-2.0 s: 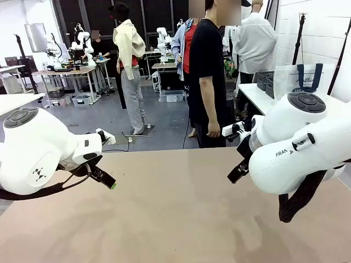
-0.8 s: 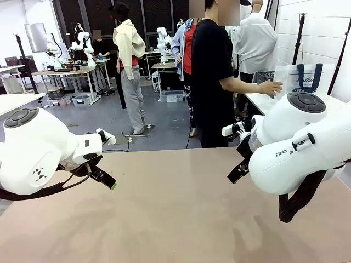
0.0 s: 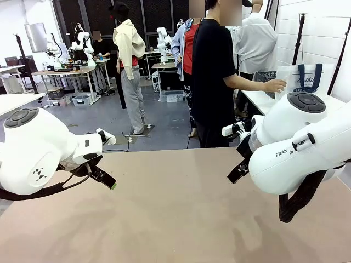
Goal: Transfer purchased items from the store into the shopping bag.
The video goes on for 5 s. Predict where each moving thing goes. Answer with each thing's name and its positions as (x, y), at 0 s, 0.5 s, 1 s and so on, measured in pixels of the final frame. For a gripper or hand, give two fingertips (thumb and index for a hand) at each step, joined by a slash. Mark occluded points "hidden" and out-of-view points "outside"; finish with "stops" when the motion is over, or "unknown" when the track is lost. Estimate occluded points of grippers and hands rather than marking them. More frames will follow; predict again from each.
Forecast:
translucent white shopping bag with navy handles: (304, 84) (302, 83) (296, 76) (271, 75) (229, 107) (186, 133) (182, 154) (177, 171) (174, 170) stops
hand on the left: (278, 81)/(286, 83) (279, 77)/(287, 79) (270, 71)/(279, 72) (239, 72)/(247, 73) (202, 87)/(207, 89) (183, 99)/(190, 102) (180, 114)/(185, 118) (177, 125)/(181, 130) (177, 121)/(173, 130) (168, 119)/(164, 127) (167, 120)/(164, 128)
hand on the right: outside outside (242, 104)/(240, 112) outside (233, 125)/(230, 134) (199, 121)/(201, 130) (191, 133)/(195, 144) (191, 141)/(195, 152) (216, 132)/(219, 139) (239, 133)/(247, 137) (235, 136)/(239, 142)
robot's left gripper: (114, 187)/(96, 177) (114, 187)/(96, 177) (114, 187)/(96, 177) (114, 187)/(96, 177) (114, 187)/(96, 177) (114, 187)/(96, 177) (114, 187)/(97, 176) (114, 174)/(97, 161) (114, 156)/(97, 140) (117, 153)/(98, 136) (116, 152)/(97, 135)
robot's right gripper: (249, 168)/(231, 181) (249, 168)/(231, 181) (249, 168)/(231, 181) (249, 168)/(231, 181) (249, 168)/(231, 181) (249, 168)/(231, 181) (249, 168)/(231, 181) (236, 168)/(218, 180) (237, 154)/(219, 164) (235, 129)/(217, 139) (234, 130)/(216, 140)

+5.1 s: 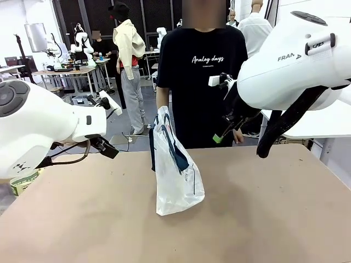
dark grey plastic basket: hidden (290, 87) (290, 87) (290, 87) (290, 87) (290, 87) (290, 87) (287, 89) (281, 90) (277, 92) (269, 102)
yellow tape measure: hidden (286, 91) (286, 91) (286, 91) (286, 91) (286, 91) (286, 91) hidden hidden (274, 96) (267, 107)
hand on the left: (167, 121)/(164, 128) (166, 121)/(162, 128) (164, 119)/(160, 127) (224, 142)/(221, 147) (250, 124)/(246, 129) (263, 109)/(259, 115) (273, 99)/(272, 105) (284, 89)/(287, 94) (280, 88)/(285, 92) (273, 89)/(282, 95) (256, 90)/(262, 102)
hand on the right: (235, 137)/(237, 143) (225, 132)/(228, 138) (218, 107)/(220, 113) outside outside (268, 79)/(267, 85) (273, 80)/(272, 84) outside outside outside (255, 88)/(260, 94)
robot's left gripper: (116, 152)/(97, 135) (132, 150)/(116, 141) (116, 102)/(99, 99) (124, 100)/(108, 98) (141, 112)/(123, 113) (147, 121)/(127, 123) (149, 121)/(129, 124) (152, 122)/(133, 124) (155, 123)/(135, 126) (157, 123)/(138, 126) (156, 119)/(137, 121)
robot's right gripper: (234, 130)/(216, 140) (230, 117)/(211, 123) (226, 99)/(210, 100) (222, 97)/(208, 97) (210, 104)/(192, 102) (196, 106)/(177, 104) (195, 106)/(176, 103) (189, 114)/(171, 112) (185, 112)/(167, 110) (180, 113)/(162, 110) (176, 116)/(159, 113)

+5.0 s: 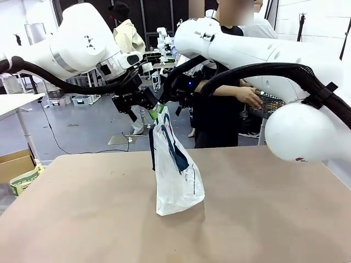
translucent white shopping bag with navy handles: (174, 170) (174, 170) (174, 170) (173, 169) (172, 168) (170, 165) (168, 162) (165, 156) (162, 153) stops
dark grey plastic basket: (269, 102) (261, 112) (261, 126) (264, 142) (268, 159) (269, 171) (268, 175) stops
yellow tape measure: (267, 107) (256, 116) (252, 130) (252, 148) (253, 163) (255, 172) (253, 176) stops
yellow and black screwdriver: hidden hidden hidden hidden (256, 154) (256, 165) (254, 168) stops
marker pen with red band: hidden hidden hidden hidden (269, 171) (275, 188) (274, 191) stops
brown spiral notebook: hidden hidden hidden hidden (261, 163) (261, 175) (259, 178) stops
yellow utility knife: hidden hidden hidden hidden (248, 156) (246, 167) (244, 171) stops
small red tape measure: hidden hidden hidden hidden (257, 147) (255, 157) (252, 161) stops
hand on the left: (256, 90)/(262, 102) (240, 95)/(242, 107) (230, 103)/(231, 113) (223, 112)/(224, 122) (211, 122)/(212, 131) (199, 129)/(199, 136) (197, 131)/(197, 138) (200, 134)/(200, 141) (203, 132)/(203, 138) (203, 127)/(202, 133) (202, 121)/(200, 128)
hand on the right: (255, 88)/(260, 94) (245, 93)/(252, 100) (245, 101)/(250, 109) (249, 112)/(249, 120) (250, 123)/(248, 131) (245, 132)/(245, 140) (245, 133)/(245, 141) (251, 126)/(251, 135) (252, 123)/(252, 132) (248, 120)/(249, 127) (244, 116)/(246, 122)
robot's left gripper: (156, 119)/(137, 121) (157, 122)/(138, 124) (156, 126)/(137, 129) (157, 130)/(137, 133) (155, 133)/(141, 134) (151, 134)/(146, 135) (148, 133)/(148, 133) (139, 132)/(139, 132) (126, 136)/(126, 136) (124, 137)/(123, 137) (124, 138)/(123, 138)
robot's right gripper: (176, 116)/(159, 113) (176, 122)/(158, 118) (177, 122)/(159, 118) (178, 126)/(160, 122) (177, 127)/(161, 124) (172, 127)/(166, 126) (169, 123)/(169, 123) (177, 120)/(177, 120) (189, 120)/(189, 120) (205, 129)/(205, 129) (205, 130)/(205, 130)

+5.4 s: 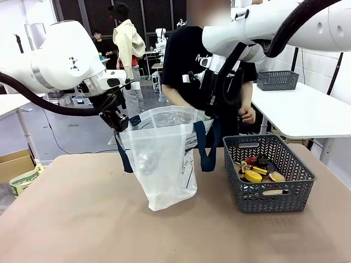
yellow tape measure: (253, 176) (252, 175) (251, 175) (249, 151) (236, 108) (200, 88) (160, 69) (140, 58) (156, 72) (165, 115) (168, 165)
yellow and black screwdriver: (254, 168) (254, 167) (254, 166) (249, 149) (232, 121) (204, 101) (168, 82) (148, 74) (155, 88) hidden hidden
black stapler: (265, 164) (266, 164) (267, 164) (271, 146) (271, 115) (249, 109) (203, 88) (172, 87) (167, 114) (168, 150) (168, 171)
hand on the left: (202, 117)/(199, 123) (222, 140)/(224, 146) (242, 164)/(249, 168) (247, 148)/(255, 153) (233, 104)/(240, 110) (199, 88)/(207, 95) (155, 67)/(165, 75) (132, 51)/(141, 60) (151, 60)/(155, 74) (167, 108)/(164, 119) (170, 134)/(163, 143)
hand on the right: (241, 112)/(243, 118) (249, 132)/(255, 139) (258, 153)/(267, 161) (263, 144)/(274, 154) (262, 118)/(271, 128) (243, 113)/(250, 120) (200, 85)/(202, 92) (174, 76)/(172, 86) (167, 101)/(169, 114) (167, 113)/(171, 128) (179, 100)/(184, 109)

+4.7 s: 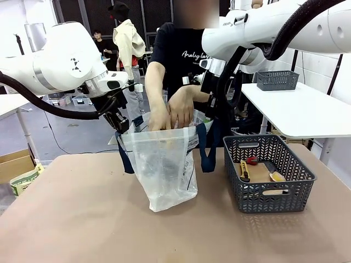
yellow tape measure: (163, 137) (169, 176) (167, 185) (165, 193) (165, 195) stops
black stapler: (169, 164) (167, 173) stops
marker pen with red band: (274, 191) (274, 191) (272, 185) (270, 179) (222, 123) (170, 77) (155, 120) hidden hidden hidden hidden
small yellowish tape roll: (277, 177) (277, 177) (276, 172) (275, 168) hidden hidden (172, 104) (174, 149) (171, 174) stops
yellow utility knife: (244, 171) (244, 171) hidden hidden hidden (244, 171) (244, 171) (244, 171) (244, 171) (244, 171) (258, 171)
hand on the left: (168, 134)/(162, 141) (173, 128)/(162, 137) (212, 148)/(208, 157) (252, 169)/(254, 176) (217, 121)/(222, 126) (172, 77)/(177, 81) (160, 115)/(152, 126) (164, 128)/(155, 135) (189, 67)/(195, 73) (245, 147)/(240, 155) (247, 158)/(237, 170)
hand on the right: (168, 113)/(173, 128) (191, 96)/(195, 102) (226, 125)/(232, 132) (261, 155)/(270, 161) (241, 124)/(247, 131) (208, 90)/(209, 99) (171, 100)/(176, 110) (167, 90)/(169, 111) (221, 112)/(227, 117) (240, 172)/(264, 179) (253, 177)/(271, 181)

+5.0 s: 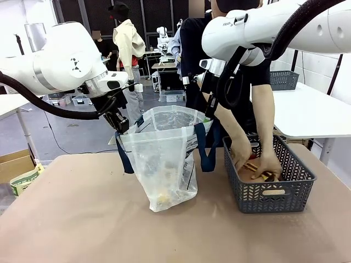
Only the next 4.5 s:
brown spiral notebook: (259, 176) (282, 116) (301, 99) (302, 96) (304, 94) (305, 92) (304, 91) (290, 86) (251, 81) (207, 76)
yellow utility knife: (258, 171) (280, 113) (298, 98) (299, 96) (301, 94) (302, 92) (302, 91) hidden hidden (198, 82)
small red tape measure: (251, 157) (250, 161) hidden hidden hidden hidden (253, 172) (253, 138) (221, 121) (182, 110)
black scissors: hidden (254, 179) (255, 179) (259, 171) (263, 164) (265, 167) (267, 170) (260, 144) (224, 131) (180, 122)
hand on the left: (247, 158)/(237, 170) (248, 163)/(240, 178) (251, 170)/(242, 181) (253, 165)/(246, 174) (255, 159)/(250, 167) (254, 163)/(250, 170) (255, 167)/(250, 174) (253, 134)/(249, 144) (223, 117)/(217, 127) (185, 106)/(177, 115)
hand on the right: (253, 177)/(271, 181) (278, 113)/(290, 112) (303, 95)/(305, 103) (304, 92)/(306, 102) (304, 89)/(307, 102) (305, 87)/(307, 101) (305, 86)/(307, 99) (296, 82)/(291, 96) (258, 82)/(254, 94) (214, 82)/(213, 93)

